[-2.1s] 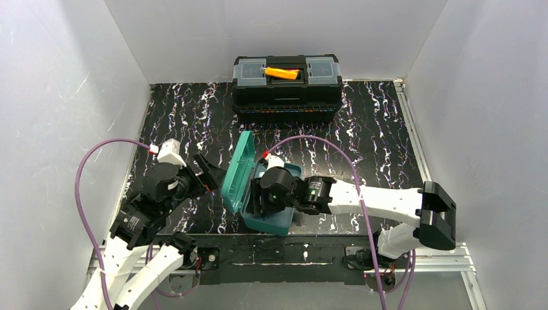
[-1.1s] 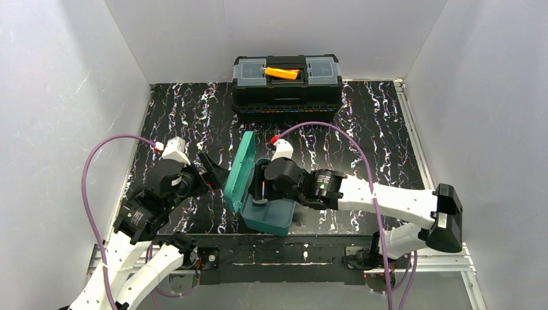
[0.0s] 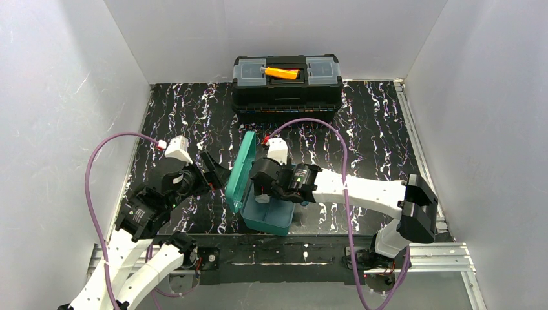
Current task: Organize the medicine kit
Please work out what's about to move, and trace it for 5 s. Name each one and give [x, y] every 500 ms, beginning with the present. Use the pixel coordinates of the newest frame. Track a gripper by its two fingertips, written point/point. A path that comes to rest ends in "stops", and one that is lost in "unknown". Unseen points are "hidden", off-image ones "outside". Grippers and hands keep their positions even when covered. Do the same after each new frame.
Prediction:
teal medicine box: [265, 194] [266, 194] [267, 194] [269, 194] [271, 196] [273, 196] [278, 195] stops
robot's left gripper: [208, 176]/[230, 171] [210, 175]/[232, 171] [217, 175]/[238, 172] [233, 180]/[251, 178] [242, 185]/[260, 184] [253, 187]/[272, 191] [259, 184]/[279, 191] stops
robot's right gripper: [257, 184]/[277, 181] [260, 183]/[281, 182] [266, 180]/[287, 180] [287, 177]/[309, 179] [307, 188]/[328, 192] [307, 197]/[326, 202] [307, 195]/[319, 202] [313, 196]/[318, 199] [315, 199]/[318, 202] [314, 198]/[315, 199] [310, 192]/[310, 192]

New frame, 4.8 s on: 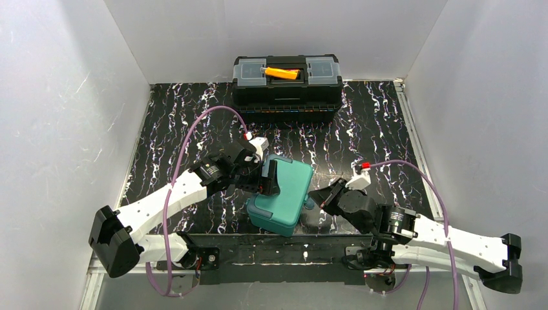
robot's right gripper: [310, 192]/[310, 192] [313, 194]/[318, 198] [312, 200]/[318, 205] [311, 200]/[315, 204] [312, 199]/[314, 201] [315, 200]/[315, 200] [321, 198]/[321, 198] [321, 195]/[321, 195] [319, 193]/[320, 193] [310, 189]/[315, 190] [304, 186]/[309, 187]

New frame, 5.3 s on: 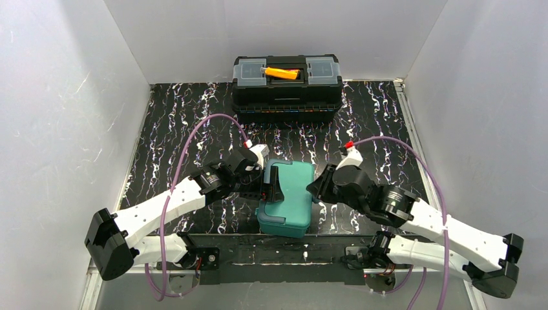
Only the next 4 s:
robot's left gripper: [264, 194]/[283, 199] [265, 194]/[283, 199] [265, 194]/[283, 199] [265, 194]/[283, 199] [264, 194]/[283, 199] [263, 194]/[282, 198] [252, 183]/[275, 191] [219, 176]/[244, 185] [204, 187]/[230, 193]
robot's right gripper: [307, 185]/[313, 187] [314, 192]/[319, 194] [314, 192]/[318, 193] [313, 193]/[316, 195] [311, 189]/[313, 190] [310, 187]/[313, 189] [314, 186]/[332, 192] [330, 189]/[354, 193] [338, 190]/[362, 196]

